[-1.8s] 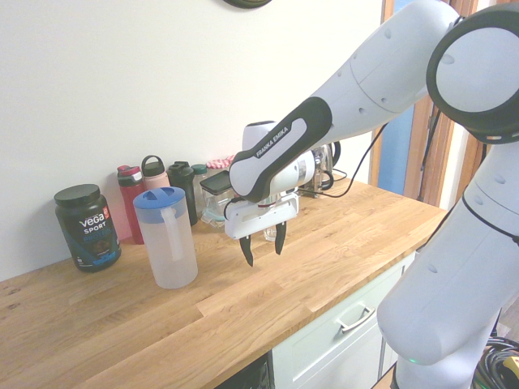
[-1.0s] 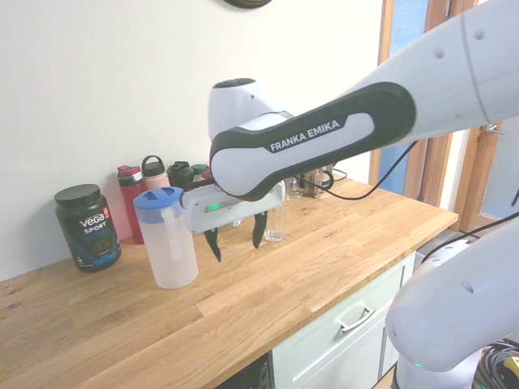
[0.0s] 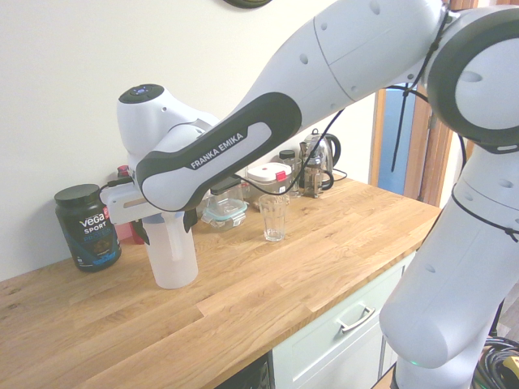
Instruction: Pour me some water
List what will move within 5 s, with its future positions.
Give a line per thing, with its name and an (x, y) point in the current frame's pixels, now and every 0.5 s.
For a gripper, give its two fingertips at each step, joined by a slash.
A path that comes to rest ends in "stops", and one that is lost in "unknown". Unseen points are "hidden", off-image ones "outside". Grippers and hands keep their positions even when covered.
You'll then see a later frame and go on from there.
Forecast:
translucent pitcher with blue lid: (167, 237) (167, 238) (166, 238) (165, 236) (188, 231) (249, 227) (306, 216) (339, 199) (330, 189) (324, 186) (321, 191)
robot gripper: (149, 245)/(187, 233) (155, 241)/(182, 232) (161, 238)/(177, 232) (165, 234)/(177, 229) (195, 226)/(207, 219) (266, 213)/(276, 207) (328, 199)/(334, 194) (361, 184)/(364, 179) (346, 169)/(349, 165) (332, 165)/(334, 162) (319, 169)/(322, 165)

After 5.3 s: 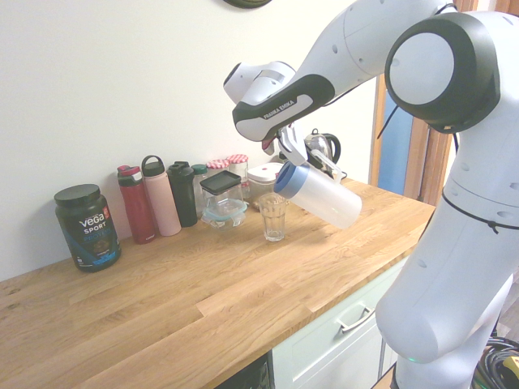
translucent pitcher with blue lid: (319, 194) (324, 193) (319, 184) (313, 186) (314, 193) (318, 200) (283, 215) (236, 230) (202, 235) (191, 241) (192, 239)
robot gripper: (311, 171)/(313, 168) (315, 169)/(318, 166) (325, 159)/(329, 156) (331, 166)/(335, 162) (335, 178)/(341, 173) (339, 191)/(347, 184) (305, 209)/(315, 202) (256, 225)/(266, 220) (213, 232)/(226, 231) (194, 238)/(210, 238) (194, 233)/(210, 234)

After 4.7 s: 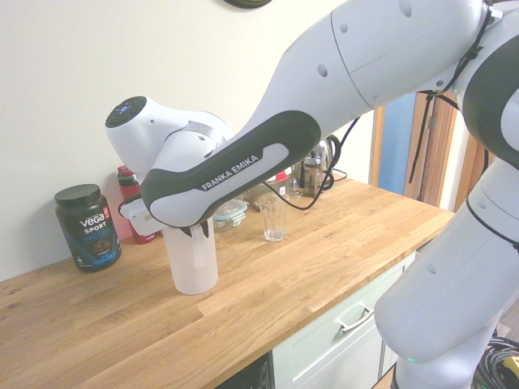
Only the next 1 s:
robot gripper: (192, 237)/(208, 237) (195, 230)/(211, 231) (192, 230)/(215, 227)

